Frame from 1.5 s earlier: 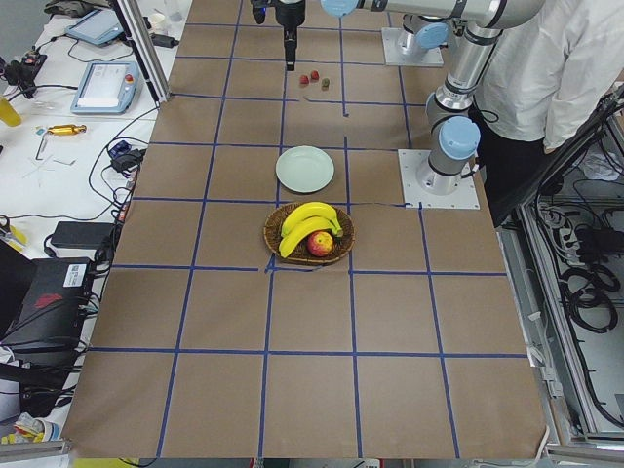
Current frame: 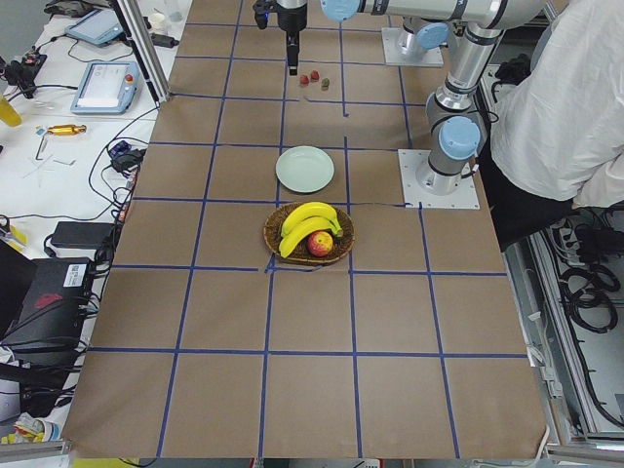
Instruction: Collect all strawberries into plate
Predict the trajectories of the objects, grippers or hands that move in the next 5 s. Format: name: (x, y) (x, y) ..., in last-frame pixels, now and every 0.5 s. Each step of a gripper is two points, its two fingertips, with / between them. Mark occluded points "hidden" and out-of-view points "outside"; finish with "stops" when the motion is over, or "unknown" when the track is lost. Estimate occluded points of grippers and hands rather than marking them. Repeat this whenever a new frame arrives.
red strawberry: (304, 80) (304, 80) (304, 80) (304, 80) (304, 80) (304, 80) (303, 83) (303, 90) (309, 112) stops
robot's right gripper: outside outside (297, 56)/(295, 42) (301, 80)/(299, 67) (301, 83)/(300, 71) (304, 84)/(304, 74) (304, 83)/(304, 78) (302, 92)/(302, 88) (309, 115)/(310, 110) (309, 104)/(309, 89) (319, 86)/(320, 71)

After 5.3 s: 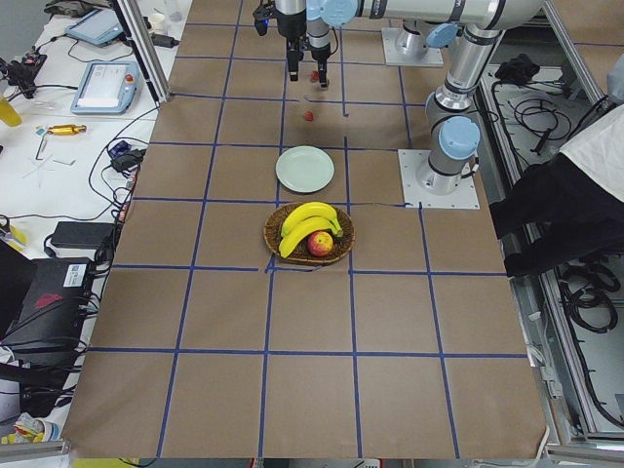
red strawberry: (314, 75) (314, 75) (314, 75) (314, 75) (314, 75) (314, 75) (314, 75) (314, 75) (307, 84) (298, 94) (298, 100)
dark strawberry with green leaves: (325, 83) (325, 83) (318, 90) (311, 98) (312, 104) (314, 110) stops
robot's right gripper: (324, 87)/(324, 72) (325, 88)/(325, 78) (317, 85)/(318, 80) (310, 102)/(311, 97) (313, 110)/(314, 99) (303, 92)/(302, 78) (309, 81)/(307, 68) (316, 82)/(314, 70) (310, 79)/(309, 73) (299, 96)/(300, 91) (298, 109)/(299, 104)

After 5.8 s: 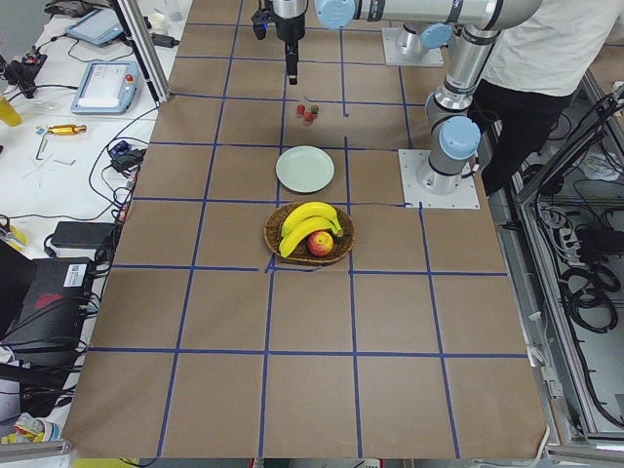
red strawberry: (308, 116) (308, 116) (308, 116) (308, 116) (308, 116) (308, 116) (308, 116) (308, 117) (300, 130) (294, 146) (312, 163)
robot's left gripper: (293, 86)/(293, 67) (293, 86)/(293, 67) (292, 87)/(292, 69) (289, 101)/(290, 82) (301, 108)/(303, 90) (305, 120)/(308, 104) (306, 126)/(308, 111) (308, 124)/(309, 115) (299, 123)/(299, 117) (292, 150)/(294, 143) (305, 167)/(306, 155)
robot's right gripper: (291, 52)/(290, 39) outside outside outside outside stops

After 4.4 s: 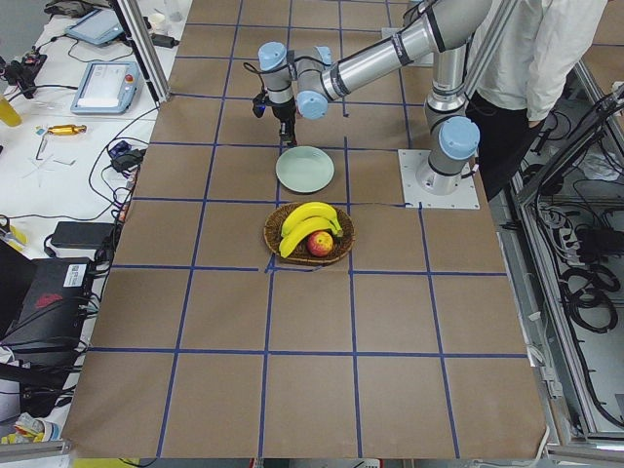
red strawberry: (292, 143) (310, 160) (319, 171) (312, 170) stops
red strawberry: hidden hidden hidden (300, 109) (300, 109) (300, 109) (303, 120) (309, 143) (314, 155) (316, 158) (319, 161)
robot's left gripper: (291, 145)/(293, 139) (304, 166)/(306, 157) (295, 142)/(294, 125) (295, 117)/(291, 102) (297, 116)/(294, 102) (298, 116)/(296, 109) (294, 120)/(293, 114) (301, 149)/(302, 143) (309, 155)/(308, 146) (305, 126)/(302, 112) (310, 111)/(306, 99)

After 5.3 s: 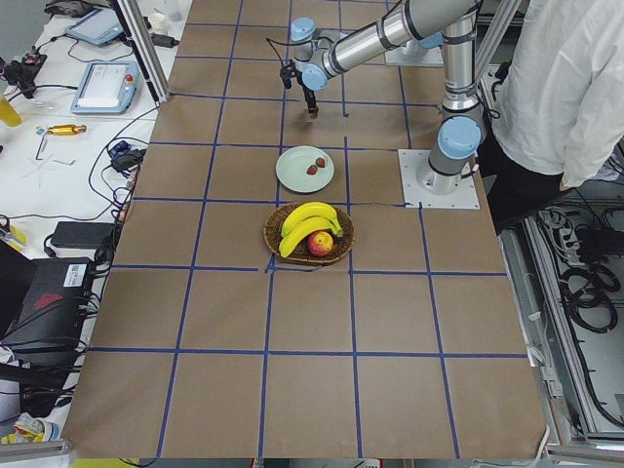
dark strawberry with green leaves: (314, 110) (312, 110) (310, 112) (306, 140) (303, 157) stops
robot's left gripper: (311, 113)/(308, 102) (314, 115)/(312, 108) (308, 116)/(307, 110) (298, 144)/(298, 138) (304, 166)/(304, 159) (298, 179)/(301, 160) (281, 166)/(284, 146) (273, 94)/(274, 75) (277, 68)/(279, 48) (278, 65)/(280, 46) (280, 63)/(283, 44)

